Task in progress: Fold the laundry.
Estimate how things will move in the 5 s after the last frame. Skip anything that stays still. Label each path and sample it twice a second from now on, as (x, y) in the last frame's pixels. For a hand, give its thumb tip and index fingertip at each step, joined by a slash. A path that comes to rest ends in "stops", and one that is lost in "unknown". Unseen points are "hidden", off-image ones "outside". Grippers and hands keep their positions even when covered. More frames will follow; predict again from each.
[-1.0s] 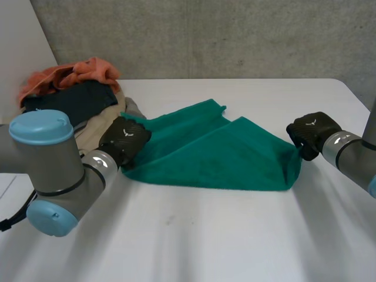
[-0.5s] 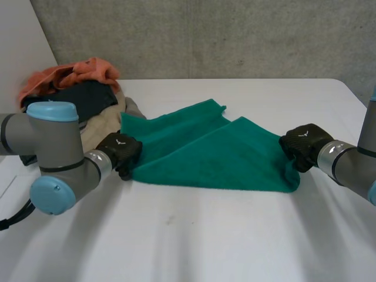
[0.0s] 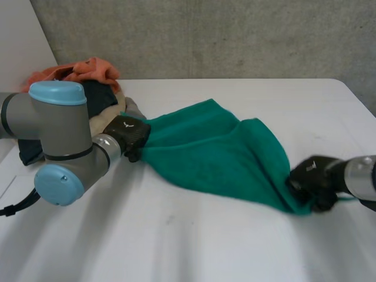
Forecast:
green towel: (220, 155) (226, 170) (216, 143) (206, 110) (216, 138) (211, 147) (210, 149) (217, 149) (230, 137) (222, 51) (216, 133)
left robot hand: (134, 159)/(143, 149) (149, 135)/(162, 120) (143, 107)/(158, 86) (147, 101)/(158, 83) (162, 171)/(173, 155) (138, 195)/(148, 178) (130, 188)/(139, 173) (118, 150)/(127, 137) (103, 125)/(112, 114) outside (109, 143)/(116, 132)
right robot hand: (314, 207)/(298, 198) (265, 159)/(241, 127) (254, 108)/(238, 85) (286, 73)/(279, 59) (290, 153)/(282, 140) (288, 167)/(280, 156) (286, 173)/(278, 162) (312, 153)/(301, 141) (343, 142)/(327, 129) outside (309, 165)/(299, 150)

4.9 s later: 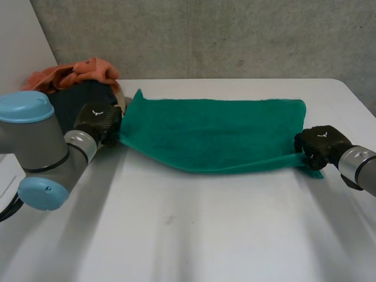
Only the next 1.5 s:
left robot hand: (110, 145)/(119, 133) (101, 137)/(107, 126) (102, 135)/(109, 125) (102, 141)/(110, 131)
right robot hand: (308, 164)/(298, 151) (311, 171)/(303, 146) (323, 160)/(317, 139) (311, 163)/(306, 149)

